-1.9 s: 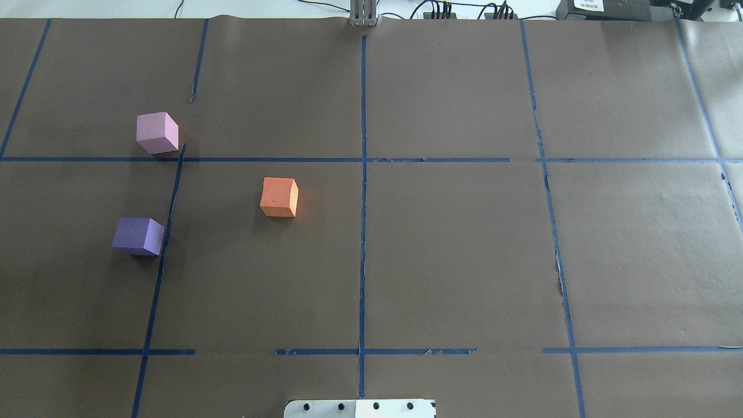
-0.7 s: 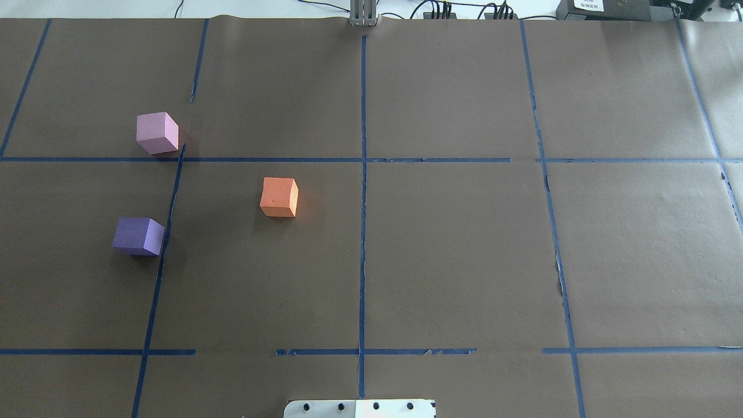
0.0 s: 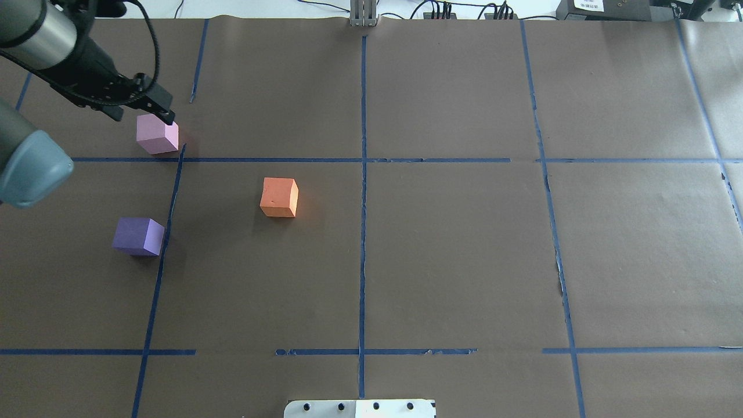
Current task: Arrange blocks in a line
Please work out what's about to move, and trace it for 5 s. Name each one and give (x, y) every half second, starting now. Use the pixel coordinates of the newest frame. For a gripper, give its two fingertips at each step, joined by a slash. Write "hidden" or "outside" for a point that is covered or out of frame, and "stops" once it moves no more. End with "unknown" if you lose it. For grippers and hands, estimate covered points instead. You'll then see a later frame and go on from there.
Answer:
orange block: (280, 197) (280, 197) (280, 197) (280, 197) (280, 197) (280, 197) (275, 195) (221, 175) (176, 161) (162, 170) (149, 179)
robot's left gripper: (119, 116)/(166, 120) (197, 142)/(243, 147) (232, 176)/(275, 180) (249, 181)/(292, 181) (254, 188)/(296, 187) (256, 197)/(297, 197) (269, 198)/(294, 198) (236, 170)/(262, 168) (148, 160)/(174, 160) (128, 175)/(152, 177) (133, 179)/(157, 180)

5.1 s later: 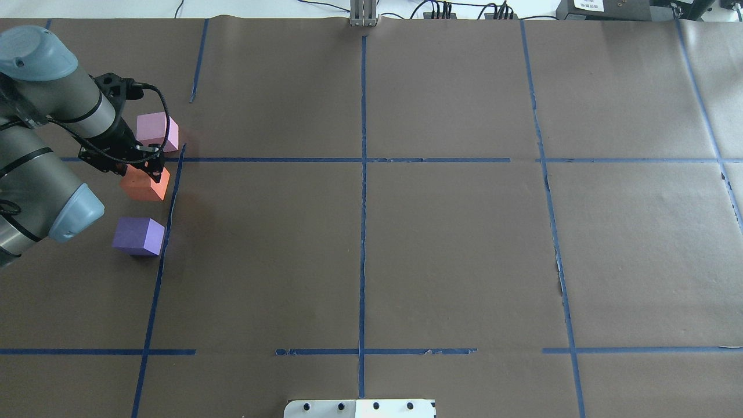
robot's left gripper: (134, 180)/(157, 181) (133, 182)/(156, 182) (136, 186)/(159, 186) (128, 184)/(165, 185) (123, 170)/(165, 170) (75, 112)/(123, 113) outside outside outside stops

